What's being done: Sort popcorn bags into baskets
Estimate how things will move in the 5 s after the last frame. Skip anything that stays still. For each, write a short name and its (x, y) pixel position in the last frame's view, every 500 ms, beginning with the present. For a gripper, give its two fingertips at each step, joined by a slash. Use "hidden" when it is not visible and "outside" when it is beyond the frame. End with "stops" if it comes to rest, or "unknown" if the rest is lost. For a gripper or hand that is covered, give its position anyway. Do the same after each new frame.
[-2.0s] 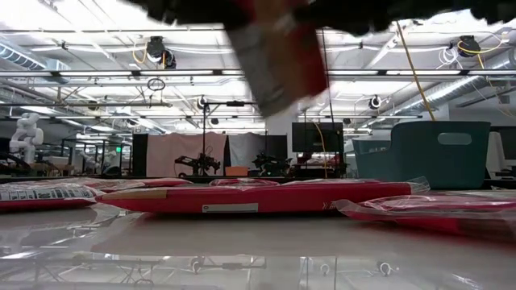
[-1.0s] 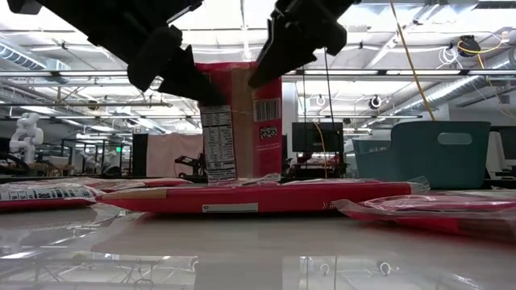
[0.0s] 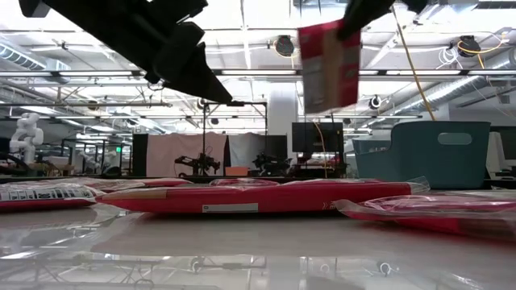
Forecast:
red popcorn bag: (329, 67) (366, 69) (380, 103) (387, 131) (391, 141) (396, 145) (397, 149) hidden hidden hidden hidden
robot's left gripper: (221, 98)/(231, 100) (223, 98)/(229, 100) (224, 100)/(230, 102) (224, 100)/(230, 102) (224, 101)/(230, 102) (224, 101)/(230, 102) (225, 103)/(230, 104) (226, 103)/(231, 104) (226, 103)/(231, 104) (226, 105)/(230, 105) (207, 92)/(205, 89)
robot's right gripper: (340, 40)/(340, 40) (381, 36)/(381, 36) (381, 84)/(381, 84) (388, 110)/(388, 110) (394, 117)/(393, 113) (413, 121)/(410, 117) (414, 116)/(411, 112) (394, 85)/(395, 82) (359, 54)/(359, 58) (332, 52)/(330, 58) (337, 53)/(327, 63)

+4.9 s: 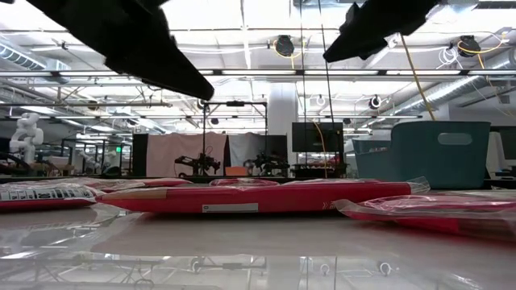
red popcorn bag: (260, 197) (260, 197) (260, 198) (261, 199) (261, 200) (246, 192) (248, 196) (256, 195) (265, 193) (272, 192) (276, 192)
robot's left gripper: (212, 95)/(212, 93) (187, 81)/(177, 75) (131, 55)/(97, 43) (158, 65)/(138, 58) (175, 84)/(159, 80) (172, 88)/(152, 83) (185, 94)/(170, 90) (206, 140)/(191, 153) (216, 183)/(202, 211) (246, 158)/(247, 164) (224, 161)/(224, 164)
robot's right gripper: (332, 51)/(325, 60) (371, 128)/(355, 132) (339, 189)/(329, 185) (298, 183)/(296, 177) (319, 175)/(313, 174) (290, 209)/(290, 209) (259, 144)/(259, 144) (326, 124)/(321, 123) (351, 131)/(336, 130) (345, 141)/(332, 135) (351, 137)/(337, 132)

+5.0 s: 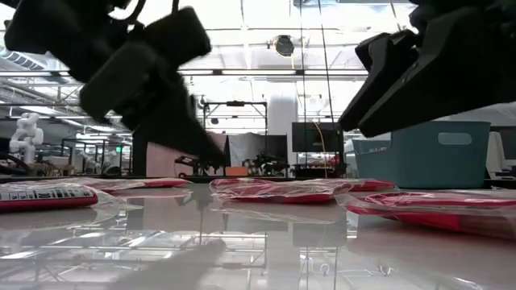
red popcorn bag: (276, 192) (277, 192) (284, 192) (291, 188) (296, 172) (299, 133) (304, 111) (298, 117) (265, 125) (243, 131) (255, 125)
robot's left gripper: (224, 161)/(224, 164) (217, 182)/(216, 188) (242, 193)/(243, 198) (242, 200)/(244, 206) (248, 84)/(245, 81) (219, 103)/(212, 116) (279, 122)/(284, 133) (287, 141)/(288, 142) (243, 127)/(244, 127) (226, 138)/(227, 139) (226, 137)/(227, 138)
robot's right gripper: (351, 137)/(337, 132) (335, 191)/(315, 165) (333, 203)/(312, 180) (325, 202)/(313, 191) (314, 175)/(313, 174) (321, 89)/(321, 89) (320, 65)/(320, 65) (316, 68)/(316, 67) (293, 55)/(299, 61) (241, 101)/(246, 91) (248, 108)/(248, 108)

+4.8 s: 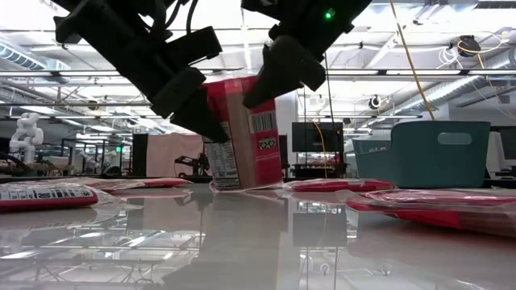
red popcorn bag: (243, 133) (272, 114) (302, 96) (331, 77) (356, 60) (378, 49) (389, 62) (399, 76) (399, 102) (398, 126) (400, 138)
robot's left gripper: (226, 138)/(227, 139) (218, 126)/(225, 131) (237, 120)/(243, 123) (241, 126)/(246, 127) (242, 130)/(245, 130) (240, 133)/(242, 133) (238, 131)/(240, 131) (244, 126)/(246, 125) (253, 118)/(254, 117) stops
robot's right gripper: (245, 109)/(247, 105) (275, 107)/(275, 106) (311, 95)/(311, 95) (356, 39)/(356, 39) (379, 16)/(379, 16) (400, 19)/(400, 19) (414, 26)/(414, 26) (416, 48)/(416, 48) (403, 81)/(403, 81) (403, 103)/(403, 102) (408, 115)/(406, 114)

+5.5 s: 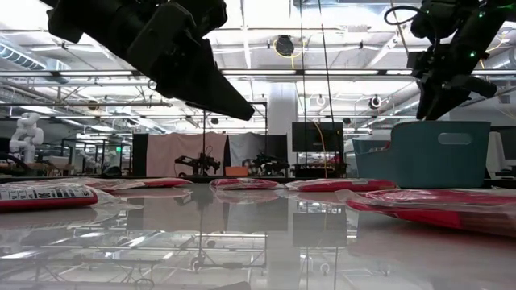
red popcorn bag: (44, 197) (44, 197) (44, 197) (44, 197) (44, 197) (44, 197) (45, 197) (51, 198) (60, 171) (80, 118) (116, 95)
robot's left gripper: (251, 116)/(252, 115) (251, 117)/(252, 113) (229, 127)/(228, 121) (187, 133)/(176, 128) (116, 154)/(98, 151) outside outside outside outside (83, 23)/(83, 23) (122, 20)/(122, 20)
robot's right gripper: (425, 122)/(419, 118) (408, 78)/(407, 79) (381, 36)/(375, 47) (382, 64)/(370, 76) (350, 88)/(337, 98) (242, 95)/(242, 100) (229, 93)/(230, 99) (229, 95)/(228, 101) (217, 74)/(218, 83) (214, 83)/(217, 80) (192, 65)/(198, 75)

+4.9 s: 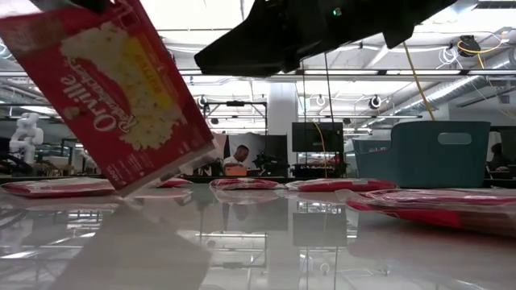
red popcorn bag: (111, 92) (135, 108) (168, 97) (251, 77) (290, 51) (299, 22) (305, 6) (301, 39) (285, 86) (257, 96) (229, 107)
robot's left gripper: (113, 12)/(113, 12) (145, 40)/(145, 40) (176, 20)/(175, 19) (183, 30)/(188, 15) (194, 23)/(197, 4) (234, 26)/outside (285, 28)/(293, 9) (284, 61)/(285, 59) (245, 132)/(245, 133) (193, 133)/(192, 134) (173, 134)/(171, 135)
robot's right gripper: (194, 63)/(200, 71) (178, 97)/(191, 99) (183, 93)/(184, 93) (250, 72)/(250, 73) (310, 16)/(309, 18) outside outside (310, 5)/(311, 11) (335, 71)/(337, 87) outside/(307, 11) (252, 22)/(259, 30)

